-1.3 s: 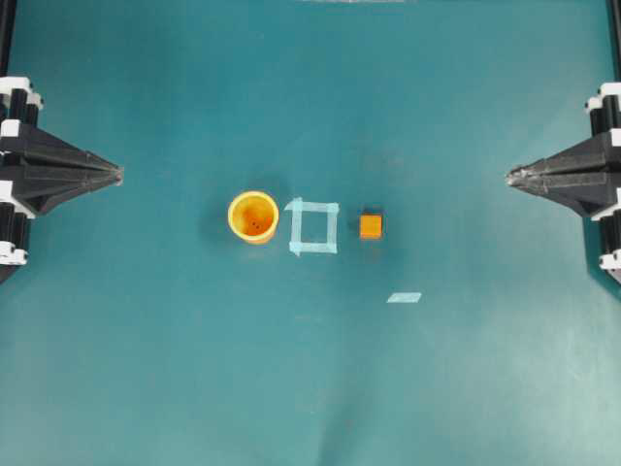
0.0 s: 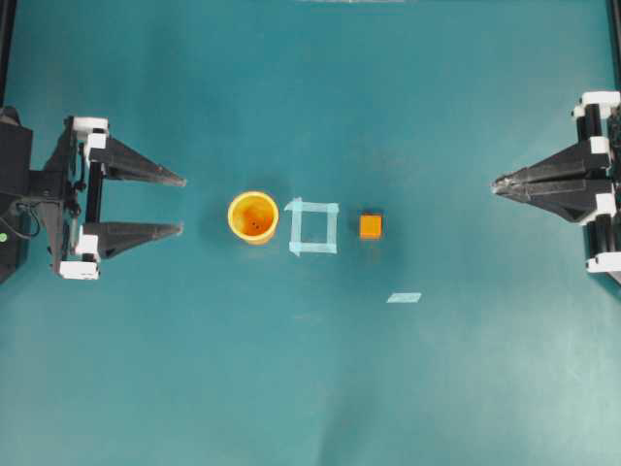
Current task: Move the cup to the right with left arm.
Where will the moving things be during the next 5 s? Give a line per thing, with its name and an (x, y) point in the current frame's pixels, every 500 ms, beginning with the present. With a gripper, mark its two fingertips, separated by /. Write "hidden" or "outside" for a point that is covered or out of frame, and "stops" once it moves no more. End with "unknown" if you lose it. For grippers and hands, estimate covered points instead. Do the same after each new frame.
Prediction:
orange cup: (253, 217) (253, 217) (253, 217) (253, 217) (258, 219) (262, 219) (264, 218) (270, 213) (314, 217) (384, 215) (457, 214)
left gripper: (186, 183)/(183, 228) (204, 195)/(202, 240) (218, 194)/(219, 240) (227, 194)/(229, 240) (243, 196)/(247, 245) (268, 198)/(273, 247) (275, 198)/(280, 245) (281, 192)/(287, 239) (324, 196)/(329, 246) (388, 193)/(393, 242) (458, 192)/(464, 241)
right gripper: (491, 184)/(491, 190) (495, 181)/(495, 188) (496, 177)/(496, 184) (500, 173)/(500, 181) (502, 172)/(502, 179) (503, 172)/(503, 179) (502, 172)/(502, 179) (505, 169)/(505, 176) (509, 167)/(509, 174) (517, 167)/(517, 174) (522, 166)/(522, 173)

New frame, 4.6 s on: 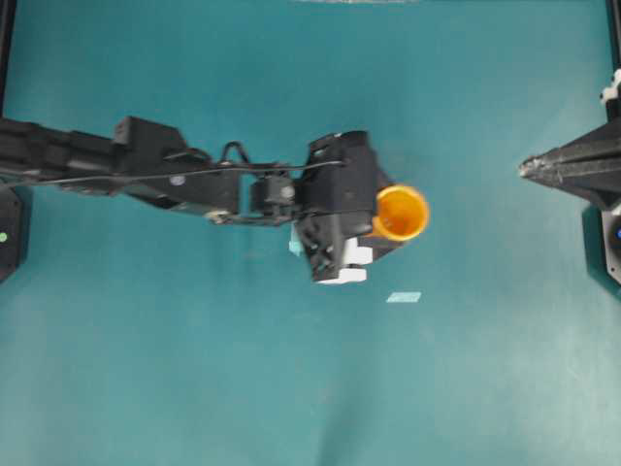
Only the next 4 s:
orange cup: (399, 214) (472, 214) (494, 214) (515, 215) (536, 216) (534, 218) stops
left gripper: (402, 192)/(408, 241) (473, 192)/(479, 241) (495, 193)/(501, 242) (517, 194)/(522, 243) (538, 194)/(544, 244) (535, 197)/(541, 245) (533, 197)/(539, 246) stops

